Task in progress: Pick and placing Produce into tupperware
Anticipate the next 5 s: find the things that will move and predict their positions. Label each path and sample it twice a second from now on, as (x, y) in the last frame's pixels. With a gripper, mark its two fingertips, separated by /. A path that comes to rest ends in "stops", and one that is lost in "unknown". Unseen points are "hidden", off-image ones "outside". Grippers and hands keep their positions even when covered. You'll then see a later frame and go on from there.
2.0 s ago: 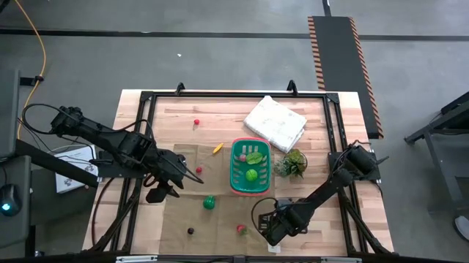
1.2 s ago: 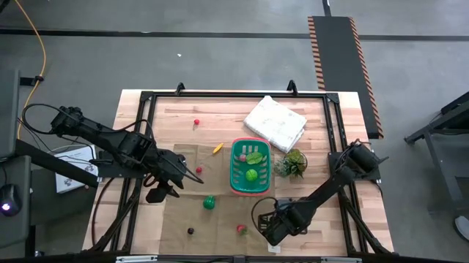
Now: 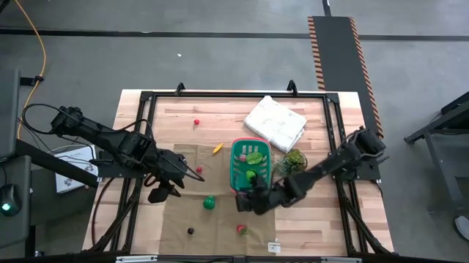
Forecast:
robot's left gripper: (183, 189)/(180, 196) (184, 187)/(182, 194) (187, 183)/(185, 191) (190, 177)/(191, 184) (194, 174)/(195, 181) (194, 174)/(195, 181) (193, 174)/(194, 181) (193, 174)/(194, 181) (194, 175)/(195, 181) (198, 174)/(199, 181) (198, 173)/(200, 179)
robot's right gripper: (239, 205)/(241, 205) (239, 171)/(242, 171) (247, 162)/(249, 161) (251, 159)/(252, 157) (252, 162)/(253, 160) (251, 164)/(253, 160) (257, 151)/(260, 147) (283, 157)/(288, 153) (291, 175)/(295, 173) (296, 188)/(299, 185) (302, 185)/(304, 182)

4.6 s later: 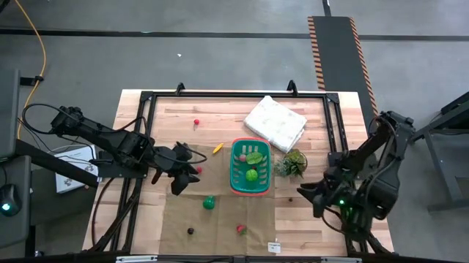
robot's right gripper: (297, 189)/(300, 185) (304, 185)/(307, 182) (305, 200)/(308, 197) (301, 200)/(304, 198) (288, 207)/(291, 205) (283, 212)/(286, 211) (294, 204)/(298, 202) (294, 205)/(298, 203) (291, 200)/(294, 199) stops

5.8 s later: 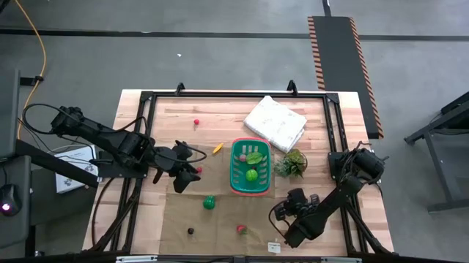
robot's right gripper: (286, 200)/(292, 198) (286, 198)/(291, 196) (287, 199)/(292, 197) (287, 199)/(292, 198) (288, 199)/(290, 198) (287, 200)/(289, 199) (282, 209)/(284, 208) (271, 212)/(272, 210) (246, 184)/(248, 182) (241, 166)/(243, 165) (244, 166)/(246, 165)

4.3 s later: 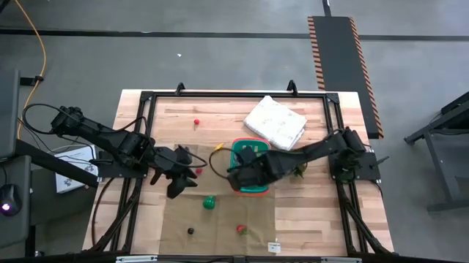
robot's left gripper: (197, 179)/(197, 185) (197, 178)/(196, 185) (198, 175)/(197, 182) (196, 178)/(195, 186) (197, 177)/(195, 185) (184, 127)/(185, 135) (187, 106)/(191, 112) (191, 106)/(196, 109) (192, 114)/(198, 117) stops
robot's right gripper: (243, 168)/(245, 167) (243, 167)/(245, 166) (246, 166)/(248, 165) (246, 166)/(250, 164) (245, 160)/(249, 158) (244, 180)/(247, 177) (251, 162)/(254, 159) (272, 147)/(275, 143) (300, 129)/(302, 124) (305, 125)/(307, 120) (307, 123)/(309, 119)

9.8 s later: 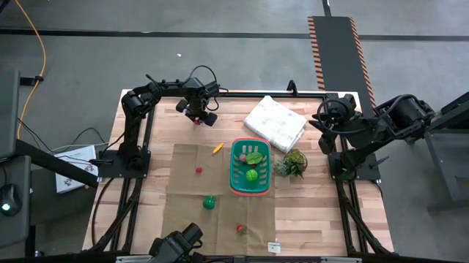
robot's left gripper: (195, 122)/(198, 124) (195, 122)/(199, 124) (195, 122)/(199, 124) (195, 122)/(199, 124) (195, 122)/(199, 124) (195, 122)/(199, 124) (195, 122)/(199, 124) (195, 122)/(199, 124) (195, 122)/(199, 124) (200, 118)/(203, 120) (218, 101)/(221, 103)

